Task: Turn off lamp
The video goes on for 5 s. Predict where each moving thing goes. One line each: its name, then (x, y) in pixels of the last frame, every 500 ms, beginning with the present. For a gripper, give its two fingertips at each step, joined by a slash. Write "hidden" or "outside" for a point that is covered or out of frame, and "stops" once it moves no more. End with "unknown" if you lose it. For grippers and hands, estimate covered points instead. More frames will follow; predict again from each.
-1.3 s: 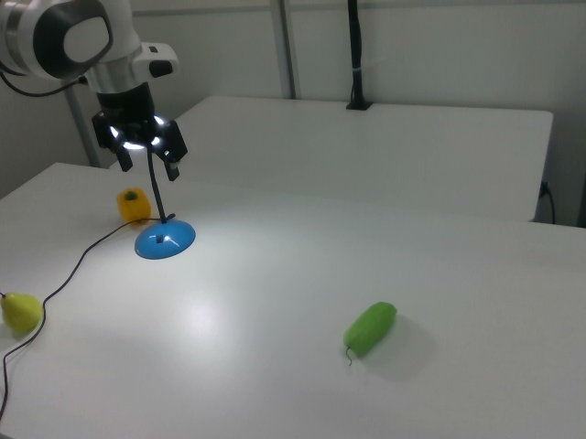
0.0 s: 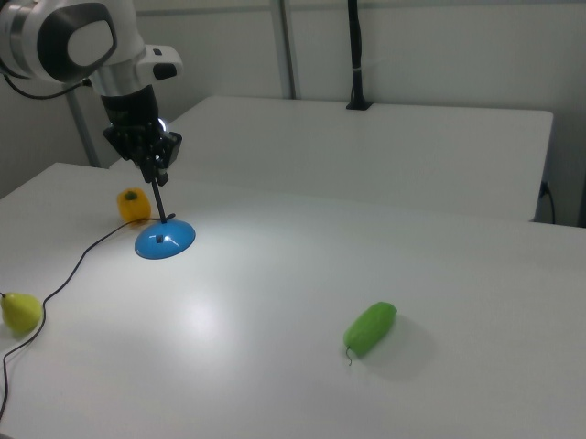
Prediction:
black two-finger robot gripper: (149, 181)/(162, 185) (148, 194)/(157, 195) (147, 207)/(152, 206) (150, 218)/(155, 217) (154, 229)/(158, 228) (158, 240)/(162, 239) stops

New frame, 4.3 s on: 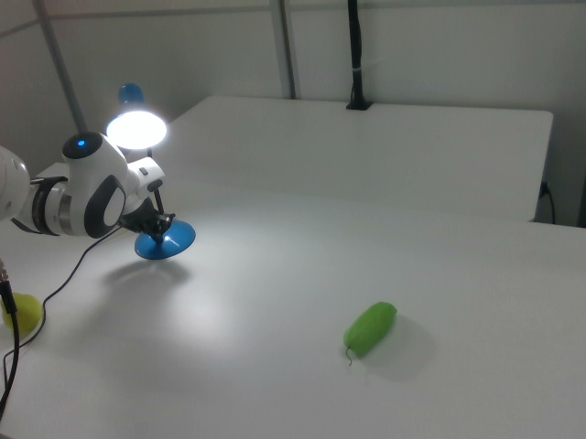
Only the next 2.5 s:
black two-finger robot gripper: (157, 241)/(161, 241) (157, 243)/(161, 242) (144, 244)/(153, 243) (119, 245)/(137, 246) (100, 227)/(128, 231) (90, 181)/(128, 193)

